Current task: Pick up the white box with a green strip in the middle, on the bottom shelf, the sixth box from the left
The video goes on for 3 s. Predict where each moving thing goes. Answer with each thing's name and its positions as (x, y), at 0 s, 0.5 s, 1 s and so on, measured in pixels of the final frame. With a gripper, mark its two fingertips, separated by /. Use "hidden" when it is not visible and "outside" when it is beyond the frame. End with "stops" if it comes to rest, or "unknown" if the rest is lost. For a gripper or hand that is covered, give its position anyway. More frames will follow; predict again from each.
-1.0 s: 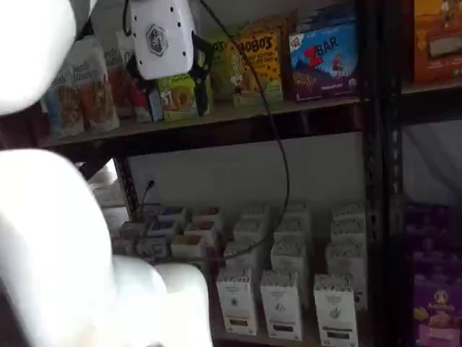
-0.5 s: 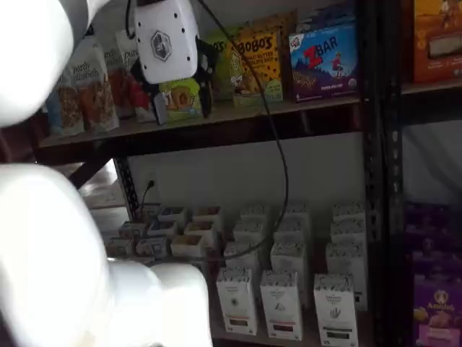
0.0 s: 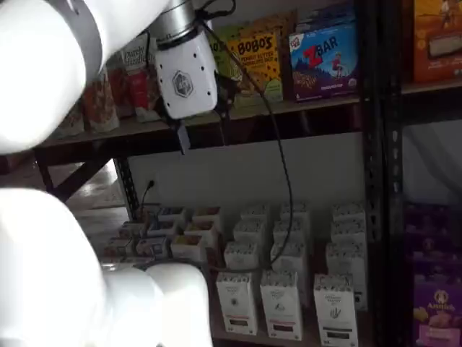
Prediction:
gripper: (187, 147)/(226, 139) (207, 181)/(245, 173) (220, 211)/(256, 205) (225, 237)/(260, 234) (233, 266)/(267, 267) (250, 279)/(282, 280) (258, 287)/(290, 287)

